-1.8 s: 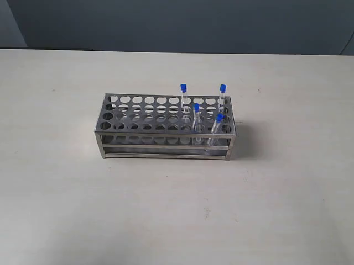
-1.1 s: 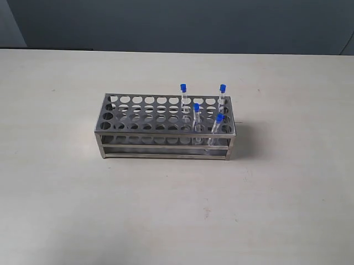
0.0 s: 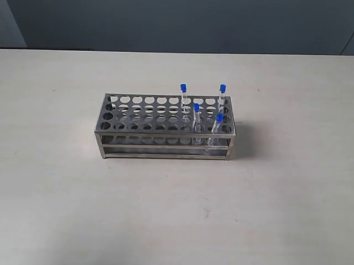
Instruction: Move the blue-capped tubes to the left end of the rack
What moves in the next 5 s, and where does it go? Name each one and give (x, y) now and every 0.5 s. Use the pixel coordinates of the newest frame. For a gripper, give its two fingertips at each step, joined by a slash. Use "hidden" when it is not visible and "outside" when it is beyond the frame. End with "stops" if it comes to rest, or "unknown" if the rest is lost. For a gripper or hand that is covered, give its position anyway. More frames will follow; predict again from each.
blue-capped clear tube: (197, 125) (197, 125) (197, 125) (197, 125) (197, 125) (197, 125) (198, 125) (198, 104) (173, 69) (128, 73) (113, 87)
robot's right gripper: outside outside outside (302, 42)/(302, 42) (194, 85)/(207, 78) (188, 107)/(204, 98) (189, 119)/(203, 110) (192, 102)/(198, 99) (178, 39)/(184, 35) (108, 63)/(113, 58) (104, 75)/(109, 71)

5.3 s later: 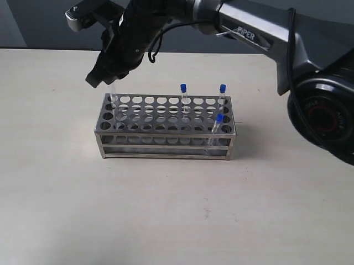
blue-capped clear tube: (113, 96) (114, 107) stops
blue-capped clear tube: (185, 104) (185, 104) (185, 104) (185, 104) (185, 104) (185, 104) (181, 98) (155, 73) (113, 82) (112, 100) (111, 113)
robot's right gripper: (104, 82)/(109, 77) (103, 95)/(109, 91) (95, 99)/(109, 91) (118, 72)/(134, 62) (174, 77)/(185, 70) (170, 98)/(185, 89) (176, 85)/(182, 82) (147, 67)/(153, 63) (102, 71)/(108, 66) (102, 89)/(107, 85) (100, 107)/(105, 103)

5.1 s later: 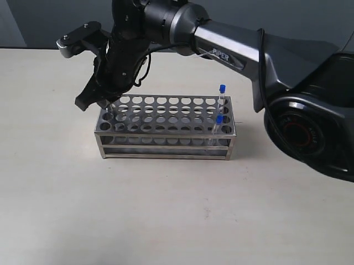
blue-capped clear tube: (221, 105) (221, 105) (221, 105) (221, 105) (222, 105) (223, 106) (221, 105) (221, 101) (216, 86) (175, 87) (135, 87)
robot's right gripper: (98, 108)/(104, 103) (91, 113)/(108, 102) (125, 68)/(135, 60) (198, 73)/(210, 67) (209, 86)/(220, 81) (215, 93)/(226, 89) (210, 95)/(221, 92) (213, 94)/(219, 92) (215, 70)/(222, 68) (178, 64)/(185, 61) (123, 71)/(129, 68)

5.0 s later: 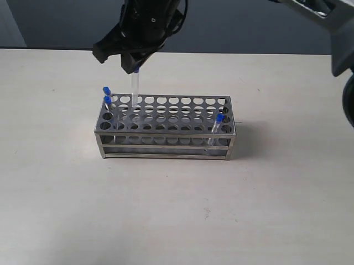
blue-capped clear tube: (135, 87) (113, 96) (106, 102) (104, 109) (105, 118) (107, 123) stops
blue-capped clear tube: (213, 134) (213, 134) (213, 134) (213, 134) (213, 134) (213, 134) (213, 134) (213, 134) (212, 134) (217, 119) (178, 98)
robot's right gripper: (123, 71)/(129, 68) (100, 83)/(106, 80) (92, 89)/(98, 85) (87, 103)/(94, 99) (75, 104)/(90, 96) (121, 70)/(136, 60) (191, 109)/(206, 99) (210, 121)/(224, 112) (209, 125)/(218, 121) (209, 116)/(216, 112) (213, 82)/(221, 78)

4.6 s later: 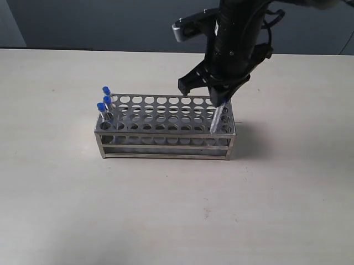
blue-capped clear tube: (218, 114) (168, 94) (119, 73) (105, 79) (106, 78) (115, 73) (125, 68) (124, 79) (116, 100) (109, 106) (106, 104)
robot's right gripper: (210, 107)/(217, 103) (206, 76)/(214, 72) (115, 56)/(123, 51) (90, 65)/(98, 61) (84, 71)/(91, 65) (104, 58)/(109, 50) (125, 43)/(130, 36) (115, 89)/(122, 84) (100, 95)/(108, 90) (96, 93)/(102, 87) (95, 96)/(101, 91)

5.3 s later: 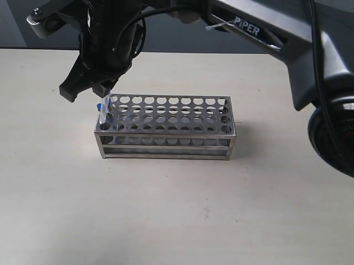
blue-capped clear tube: (106, 104) (101, 105) (109, 109) (116, 111) (115, 113) (114, 114) (115, 114) (115, 114) (112, 114) (109, 115) (106, 115)
robot's right gripper: (95, 97)/(101, 91) (91, 99)/(98, 93) (89, 83)/(96, 77) (110, 105)/(116, 99) (110, 105)/(117, 99) (105, 114)/(111, 108) (108, 112)/(114, 106) (110, 111)/(115, 105) (106, 114)/(111, 108) (105, 113)/(109, 106) (88, 115)/(92, 107)

